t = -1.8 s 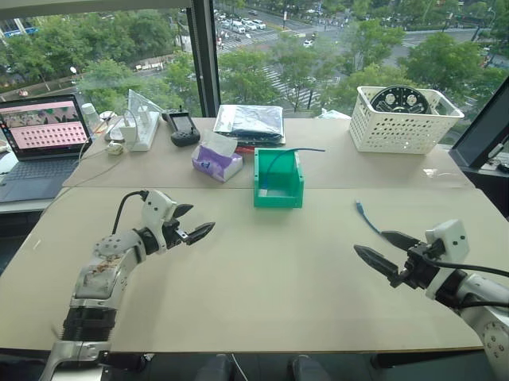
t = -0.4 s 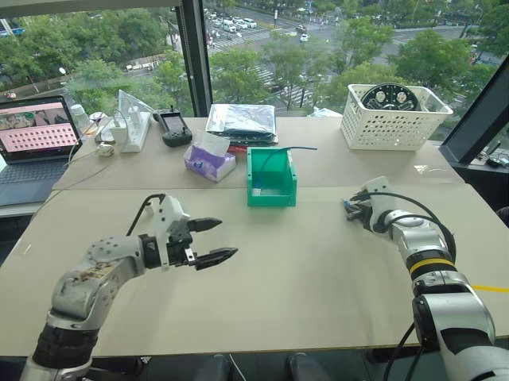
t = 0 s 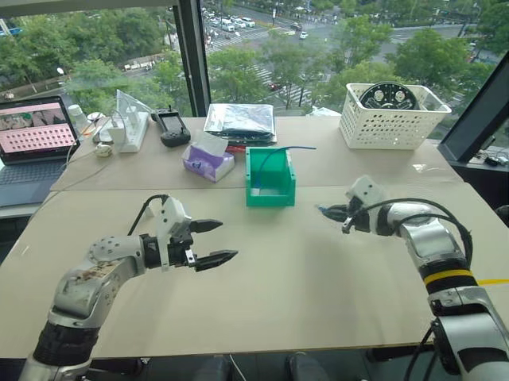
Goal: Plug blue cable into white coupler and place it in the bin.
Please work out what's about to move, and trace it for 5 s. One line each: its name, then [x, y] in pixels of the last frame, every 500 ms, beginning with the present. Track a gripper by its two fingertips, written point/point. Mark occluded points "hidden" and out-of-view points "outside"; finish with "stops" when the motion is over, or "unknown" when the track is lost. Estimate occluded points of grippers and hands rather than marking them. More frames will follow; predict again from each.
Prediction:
blue cable: [364, 218] [313, 252] [317, 252] [323, 250] [329, 249] [336, 241] [339, 236] [343, 230] [344, 229] stops
left gripper: [224, 223]/[238, 252] [232, 246]/[239, 281] [260, 247]/[265, 281] [274, 253]/[278, 275] [289, 259]/[292, 270] [304, 253]/[308, 259] [312, 248]/[315, 253] [319, 242]/[323, 247] stops
right gripper: [322, 213]/[325, 209] [280, 274]/[279, 268] [297, 264]/[297, 227] [304, 279]/[310, 253] [311, 295]/[324, 280] [310, 282]/[320, 277] [317, 262]/[319, 251] [324, 242]/[318, 225] [327, 241]/[320, 223] [326, 238]/[320, 223] [325, 236]/[320, 223]

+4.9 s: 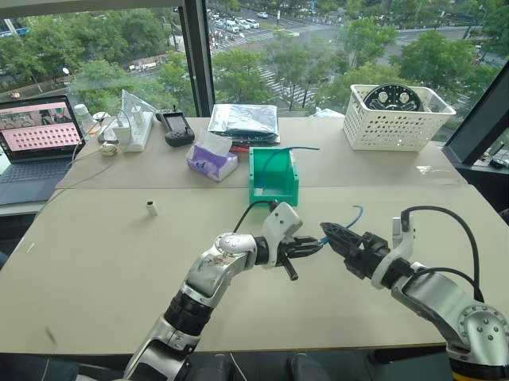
blue cable: [345, 227] [343, 222] [344, 209] [350, 170] [350, 174] [351, 178] [346, 184] [332, 196] [324, 207] [315, 218] [312, 220]
white coupler: [152, 209] [152, 209] [152, 209] [154, 208] [172, 207] [189, 206] [232, 219] [285, 244] [285, 248] [284, 252] [284, 253]
left gripper: [320, 240]/[323, 244] [317, 237]/[324, 245] [295, 229]/[308, 241] [194, 206]/[220, 221] [197, 204]/[216, 215] [200, 202]/[211, 209] [234, 215]/[241, 221] [287, 241]/[291, 251] [286, 245]/[290, 254] [284, 249]/[289, 258] [284, 250]/[289, 259]
right gripper: [325, 237]/[320, 224] [325, 233]/[321, 222] [327, 221]/[323, 213] [328, 187]/[325, 180] [329, 193]/[326, 186] [330, 198]/[327, 191] [324, 204]/[322, 197] [309, 217]/[306, 210] [303, 228]/[300, 221] [296, 239]/[294, 232] [293, 241]/[291, 234]

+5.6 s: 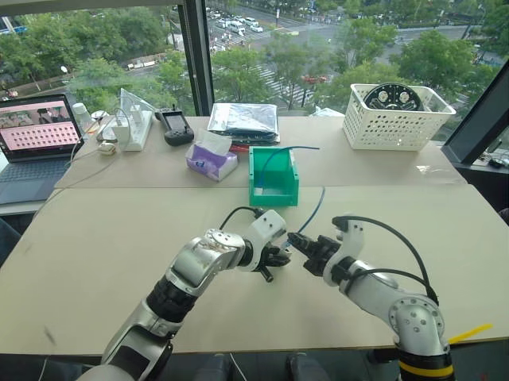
blue cable: [309, 221] [312, 223] [313, 226] [310, 219] [308, 219] [307, 220] [305, 223] [328, 190] [321, 150] [299, 144] [287, 154]
white coupler: [285, 255] [285, 254] [284, 255] [286, 254] [286, 255] [286, 256] [284, 257] [299, 223] [295, 182] [282, 176] [276, 185]
left gripper: [285, 251]/[290, 260] [285, 251]/[290, 261] [285, 252]/[290, 261] [286, 251]/[291, 261] [287, 252]/[291, 261] [286, 253]/[292, 263] [285, 254]/[290, 264] [281, 249]/[295, 267] [264, 221]/[285, 241] [237, 198]/[260, 214] [208, 185]/[235, 199]
right gripper: [289, 240]/[287, 233] [294, 241]/[291, 234] [295, 244]/[292, 237] [293, 244]/[291, 238] [292, 245]/[290, 238] [292, 246]/[290, 240] [290, 247]/[288, 241] [310, 211]/[307, 205] [305, 171]/[302, 164] [306, 170]/[314, 163] [328, 187]/[353, 179]

